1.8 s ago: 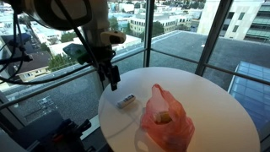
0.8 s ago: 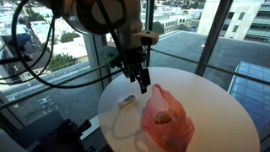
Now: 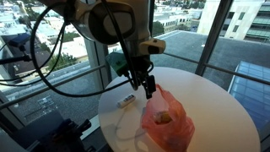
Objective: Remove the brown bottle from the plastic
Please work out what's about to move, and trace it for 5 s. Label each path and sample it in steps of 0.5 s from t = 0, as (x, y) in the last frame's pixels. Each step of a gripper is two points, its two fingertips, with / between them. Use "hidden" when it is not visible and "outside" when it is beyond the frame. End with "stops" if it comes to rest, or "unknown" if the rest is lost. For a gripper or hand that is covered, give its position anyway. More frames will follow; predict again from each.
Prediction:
red plastic bag: (167, 122) (167, 122) (167, 122) (167, 122) (168, 123) (168, 125) (170, 129) (171, 134) (171, 135) (171, 134) (171, 133)
amber jar with beige lid: (162, 117) (162, 117) (162, 117) (162, 117) hidden hidden hidden hidden hidden (166, 137) (166, 134)
gripper: (148, 98)/(139, 87) (156, 107)/(147, 94) (162, 118)/(152, 103) (163, 126)/(154, 109) (162, 122)/(153, 106) (163, 128)/(154, 112) (166, 139)/(158, 122) outside/(163, 134) outside/(165, 139) (173, 147)/(164, 127) (172, 137)/(163, 119)

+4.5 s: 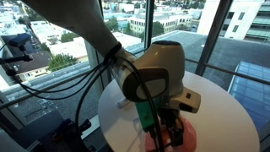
brown bottle with yellow cap: hidden hidden hidden hidden hidden (178, 129) (179, 131) (180, 128) (178, 120) (169, 109) (157, 98)
red plastic bag: (171, 133) (171, 133) (171, 132) (171, 131) (171, 131) (172, 131) (172, 130) (171, 130) (171, 128) stops
amber jar with beige lid: (166, 137) (166, 134) (165, 131) (165, 129) (164, 128) (164, 127) (164, 127) (162, 126) stops
gripper: (173, 146)/(164, 126) (172, 137)/(163, 119) (171, 138)/(161, 120) (174, 135)/(165, 118) (180, 135)/(170, 118) (187, 133)/(176, 116) (185, 131)/(179, 122) (185, 126)/(180, 118) (184, 118)/(178, 111) (178, 112)/(171, 105) (162, 94)/(156, 89)

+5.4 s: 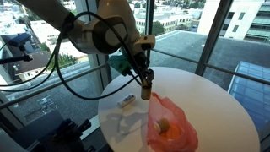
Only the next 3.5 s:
brown bottle with yellow cap: (146, 90) (143, 95) (140, 101) (143, 107) stops
gripper: (150, 86)/(145, 82) (145, 86)/(140, 83) (144, 98)/(139, 94) (147, 103)/(141, 100) (150, 103)/(139, 95) (147, 100)/(137, 90) (145, 95)/(134, 84) (143, 90)/(133, 78)

